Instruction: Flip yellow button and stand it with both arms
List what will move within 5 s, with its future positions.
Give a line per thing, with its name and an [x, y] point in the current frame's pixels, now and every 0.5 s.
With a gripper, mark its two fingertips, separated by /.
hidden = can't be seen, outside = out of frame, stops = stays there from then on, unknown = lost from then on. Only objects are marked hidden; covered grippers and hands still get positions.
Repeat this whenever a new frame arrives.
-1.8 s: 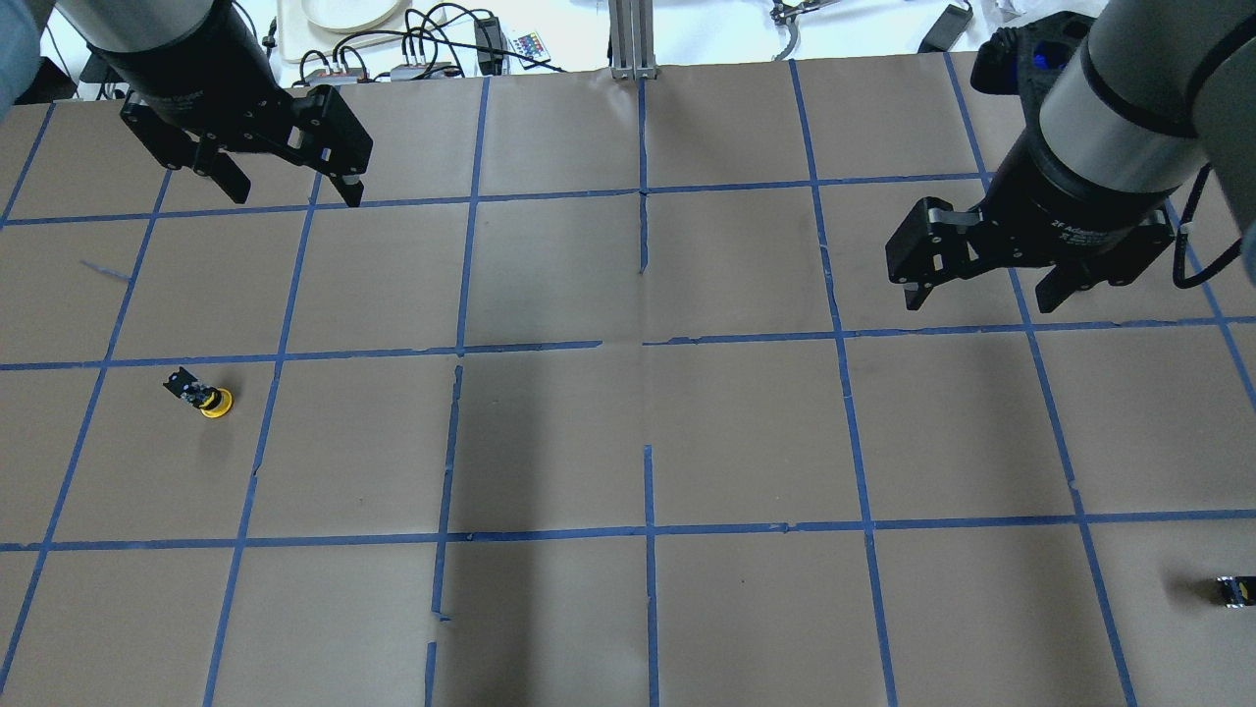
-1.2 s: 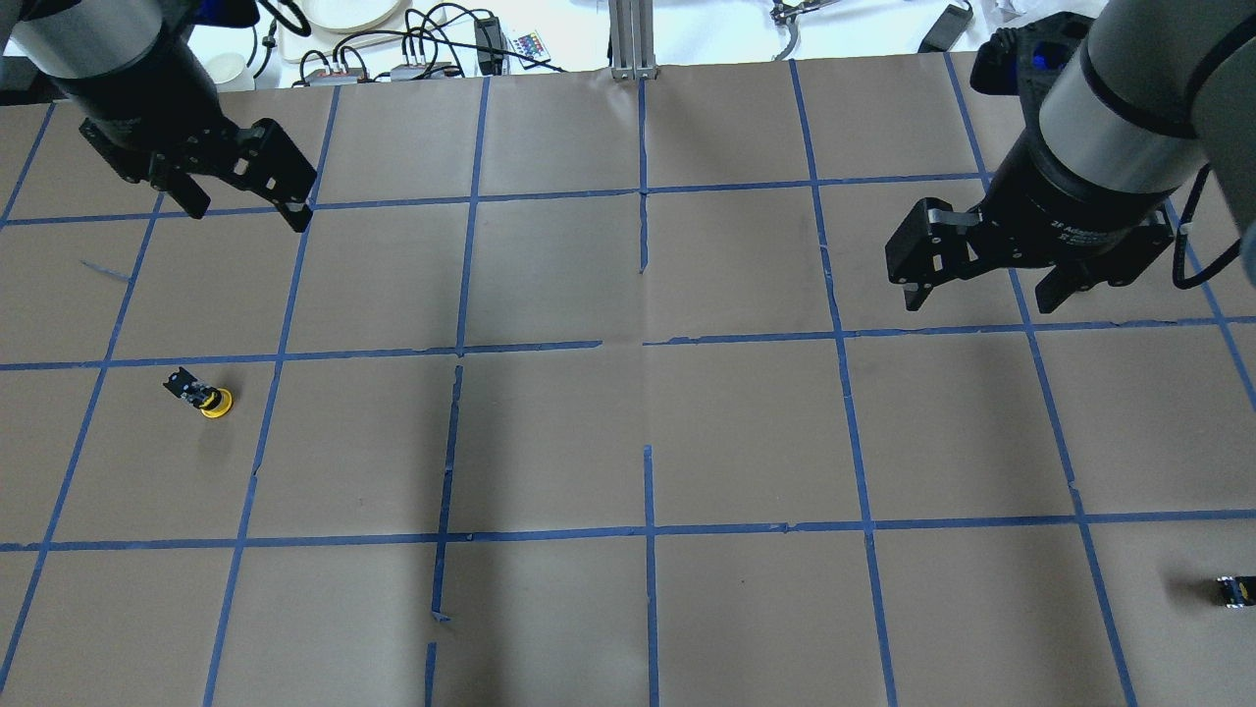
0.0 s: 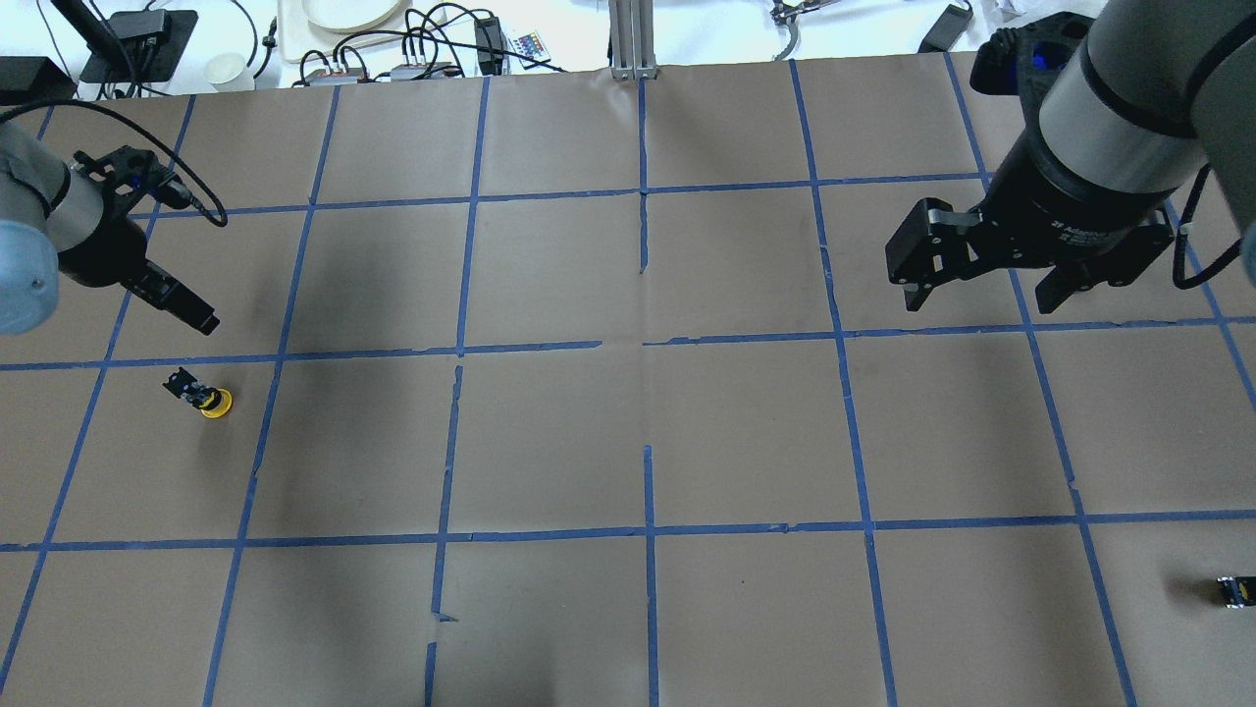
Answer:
yellow push button: [198, 395] [198, 395] [198, 395] [198, 395] [198, 395] [198, 395] [199, 392] [202, 384] [293, 366] [428, 335] [549, 286]
robot's left gripper: [155, 291]/[211, 323] [163, 346]/[209, 381] [168, 361]/[212, 395] [167, 364]/[212, 397] [166, 367]/[211, 398] [169, 370]/[209, 397] [179, 376]/[204, 393] [178, 369]/[200, 384] [261, 350]/[281, 362] [399, 326]/[417, 328] [519, 283]/[534, 276]
robot's right gripper: [918, 300]/[1041, 301] [919, 302]/[1042, 303] [919, 301]/[1042, 302] [919, 302]/[1042, 303] [918, 302]/[1042, 302] [920, 303]/[1043, 303] [919, 303]/[1043, 304] [920, 303]/[1043, 304] [919, 273]/[1037, 303] [921, 211]/[1008, 298] [877, 161]/[930, 271]

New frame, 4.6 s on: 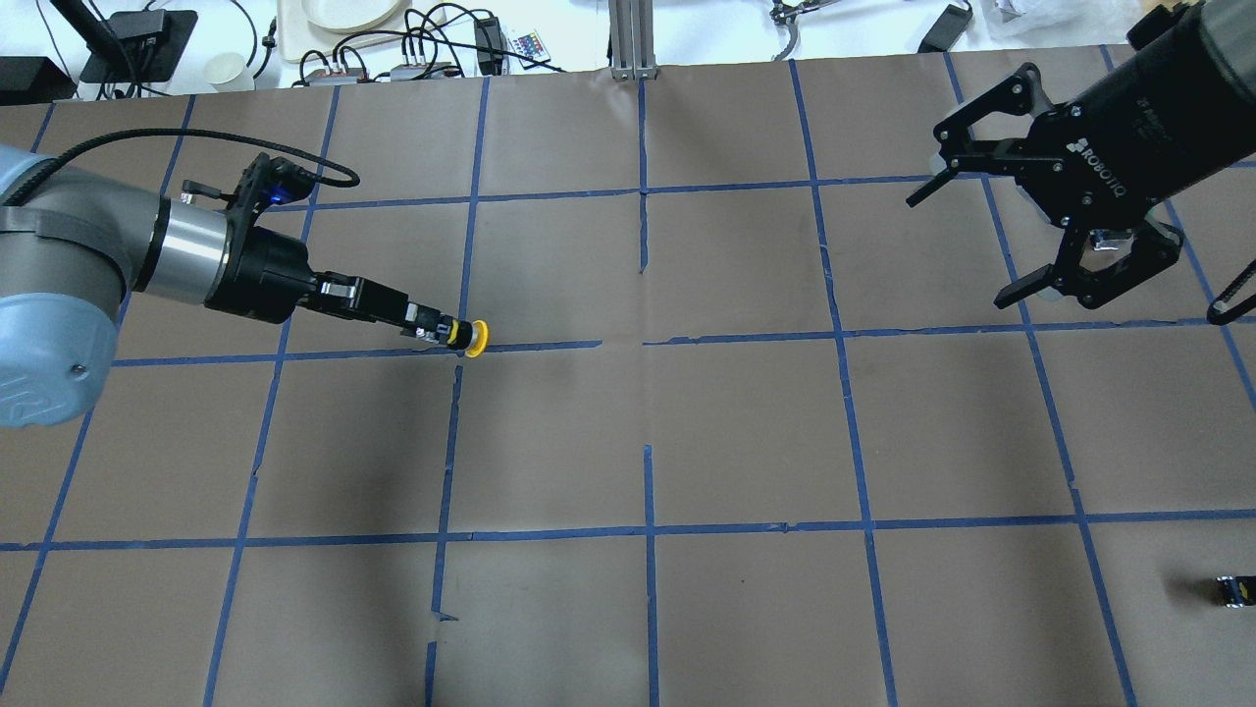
yellow push button: [449, 330] [566, 282] [654, 254] [694, 233] [701, 229] [707, 224] stops
robot's left gripper: [420, 319]/[437, 320] [538, 280]/[553, 272] [625, 249]/[644, 235] [657, 236]/[678, 214] [667, 232]/[687, 208] stops
robot's right gripper: [915, 205]/[998, 297] [870, 152]/[918, 264] [842, 115]/[866, 236] [825, 148]/[845, 265] [817, 174]/[839, 285] [798, 145]/[811, 253] [744, 169]/[759, 274] [741, 182]/[756, 285] [737, 185]/[752, 287] [734, 183]/[748, 286] [723, 182]/[737, 285]

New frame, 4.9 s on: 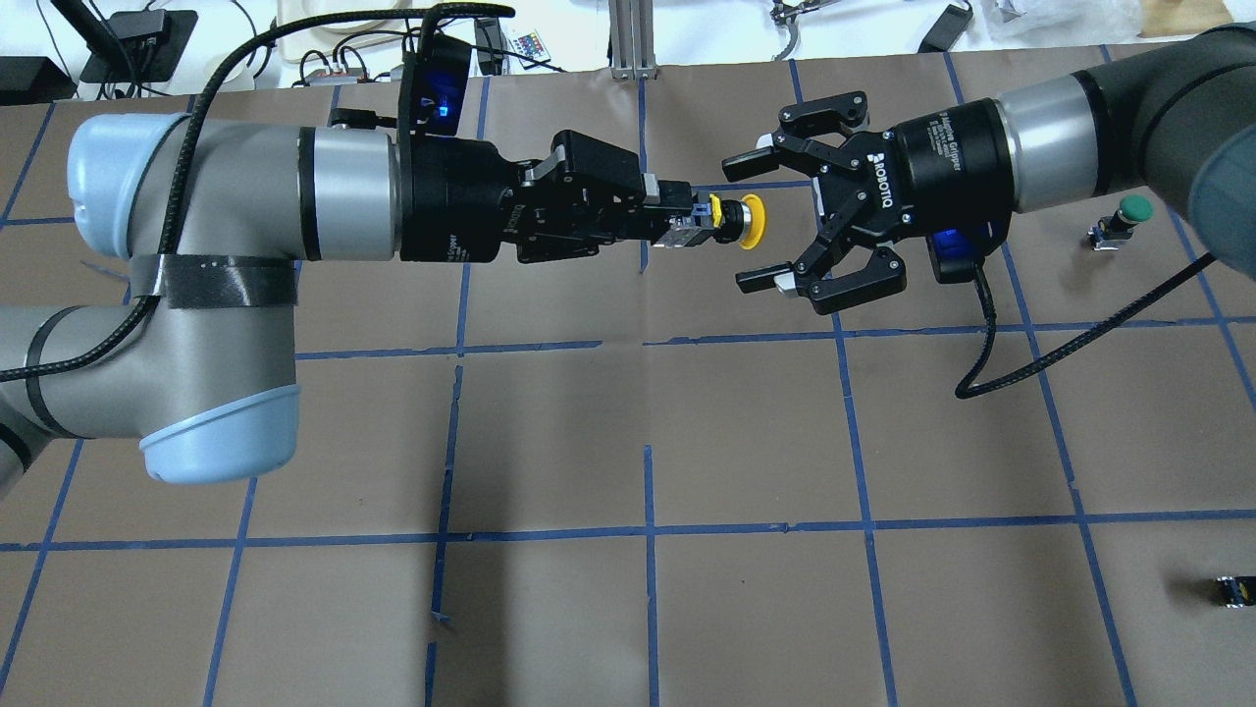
yellow push button: [710, 218] [710, 220] [710, 222] [710, 224] [709, 217] [707, 210] [757, 225] [867, 267] [978, 308] [1082, 314] [1159, 304]
robot's left gripper: [669, 222]/[690, 199] [669, 222]/[690, 199] [669, 222]/[690, 199] [669, 222]/[690, 199] [669, 221]/[690, 199] [666, 225]/[691, 197] [631, 225]/[676, 169] [554, 195]/[586, 132] [495, 209]/[535, 156] [438, 196]/[497, 152] [406, 172]/[489, 149]
robot's right gripper: [723, 180]/[737, 283] [732, 198]/[749, 298] [733, 202]/[750, 301] [729, 208]/[742, 294] [720, 212]/[726, 258] [721, 203]/[726, 249] [732, 204]/[737, 249] [825, 230]/[842, 276] [978, 277]/[1013, 312] [1094, 296]/[1135, 306] [1159, 278]/[1190, 263]

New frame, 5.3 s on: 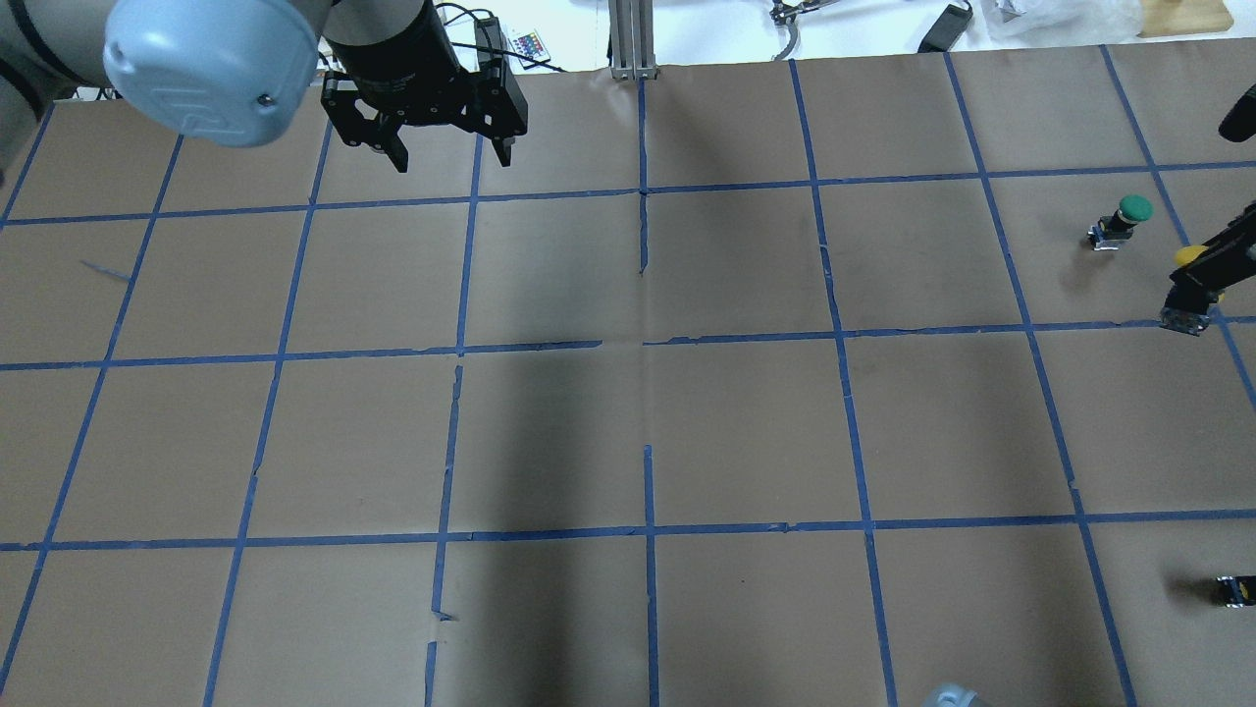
yellow push button: [1189, 293] [1207, 307] [1197, 319] [1193, 324] [1175, 332] [1166, 333] [1160, 332] stops
robot's left gripper: [407, 164]/[500, 158] [345, 188]/[439, 187] [250, 239]/[350, 231] [239, 203]/[344, 200] [256, 185]/[360, 189] stops
robot's right gripper: [1191, 277]/[1214, 253] [1212, 295]/[1226, 268] [1208, 311]/[1217, 283] [1208, 319]/[1213, 290] [1189, 330]/[1192, 302] [1178, 327]/[1180, 297] [1173, 331]/[1176, 301] [1175, 332]/[1177, 297] [1179, 337]/[1183, 287] [1211, 325]/[1223, 267] [1231, 294]/outside

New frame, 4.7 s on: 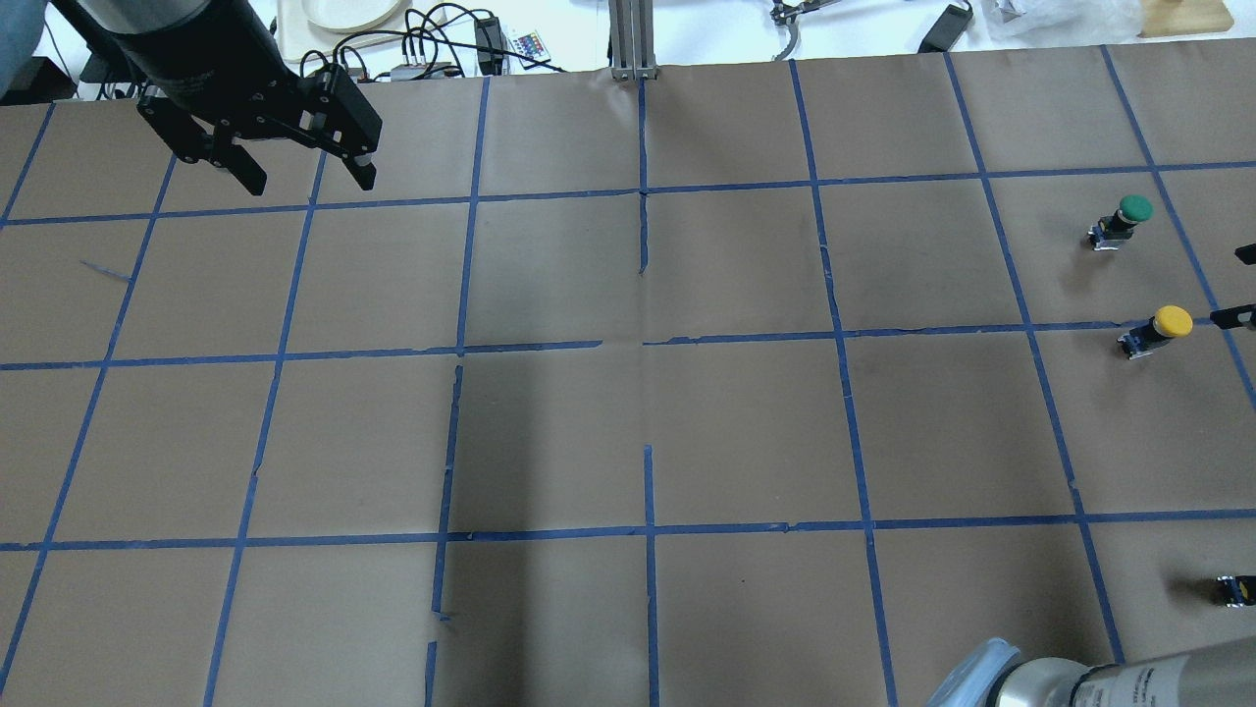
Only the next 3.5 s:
robot's right gripper: [1229, 311]/[1252, 253] [1217, 276]/outside [1127, 266]/[1224, 273] [1012, 285]/[1123, 310] [953, 275]/[1079, 299] [909, 295]/[1036, 312] [895, 312]/[1022, 326] [894, 313]/[1020, 327]

